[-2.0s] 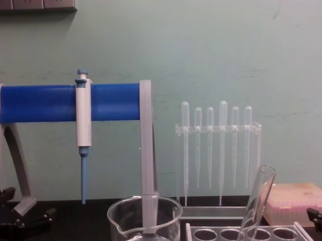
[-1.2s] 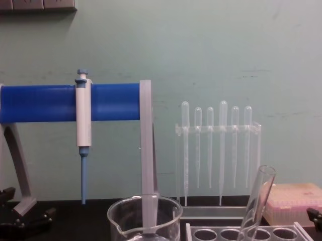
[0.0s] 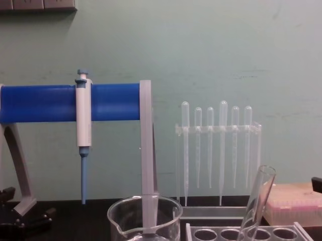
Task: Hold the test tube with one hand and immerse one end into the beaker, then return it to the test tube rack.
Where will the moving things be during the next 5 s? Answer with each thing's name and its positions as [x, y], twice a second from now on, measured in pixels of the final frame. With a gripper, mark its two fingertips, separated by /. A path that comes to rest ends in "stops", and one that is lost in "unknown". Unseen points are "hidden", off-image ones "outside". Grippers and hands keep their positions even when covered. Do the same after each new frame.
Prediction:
glass test tube: [251, 221] [251, 221] [251, 221] [251, 221] [251, 221] [251, 221] [251, 221] [251, 220] [252, 220] [249, 204] [237, 178]
robot's right gripper: [317, 185]/outside outside [315, 229]/[320, 198] [296, 225]/[297, 191] [266, 219]/[272, 188] [248, 216]/[259, 186] [245, 213]/[257, 185] [247, 206]/[253, 190] [251, 201]/[254, 194] [250, 181]/[253, 174] [236, 151]/[239, 145]

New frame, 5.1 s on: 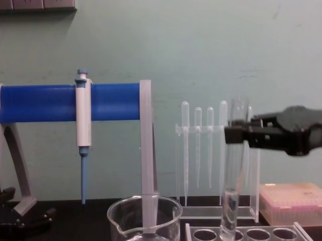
glass test tube: [233, 172] [200, 124] [184, 143] [167, 163] [150, 183] [150, 196] [151, 206] [152, 210] stops
robot's right gripper: [229, 135]/[232, 130] [193, 81]/[197, 78] [154, 85]/[160, 81] [147, 124]/[152, 119] [144, 149]/[149, 142] [145, 166]/[150, 159] [145, 180]/[150, 172] [145, 186]/[151, 179] stops

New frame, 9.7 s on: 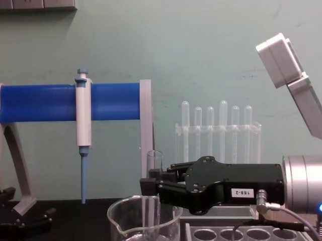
glass test tube: [152, 213] [152, 213] [152, 213] [152, 213] [152, 213] [152, 213] [151, 211] [148, 194] [160, 150] [179, 118] [209, 140]
robot's right gripper: [146, 187]/[151, 179] [146, 187]/[151, 179] [146, 187]/[151, 179] [146, 187]/[151, 179] [146, 187]/[151, 179] [146, 187]/[151, 179] [146, 187]/[151, 179] [141, 166]/[147, 159] [150, 111]/[155, 106] [181, 75]/[186, 71] [227, 85]/[231, 79]

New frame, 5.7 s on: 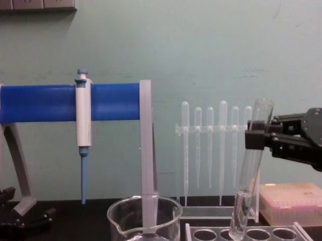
glass test tube: [250, 171] [254, 183] [249, 191] [244, 203] [246, 207] [249, 208] [251, 206] [251, 204] [251, 210] [248, 217] [242, 220]
robot's right gripper: [250, 141]/[252, 133] [254, 154]/[256, 146] [249, 162]/[251, 153] [244, 177]/[246, 167] [246, 186]/[248, 176] [248, 195]/[250, 185] [252, 186]/[254, 177] [250, 188]/[252, 178] [248, 199]/[250, 189] [245, 208]/[247, 198] [245, 209]/[247, 198]

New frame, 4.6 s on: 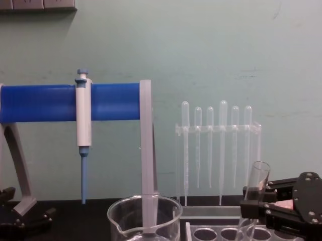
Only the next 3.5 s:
glass test tube: [248, 218] [241, 220] [238, 221] stops
robot's right gripper: [245, 209]/[247, 199] [244, 211]/[246, 196] [240, 214]/[247, 181] [265, 129]/[285, 106] [285, 152]/[321, 136] [284, 170]/outside stops

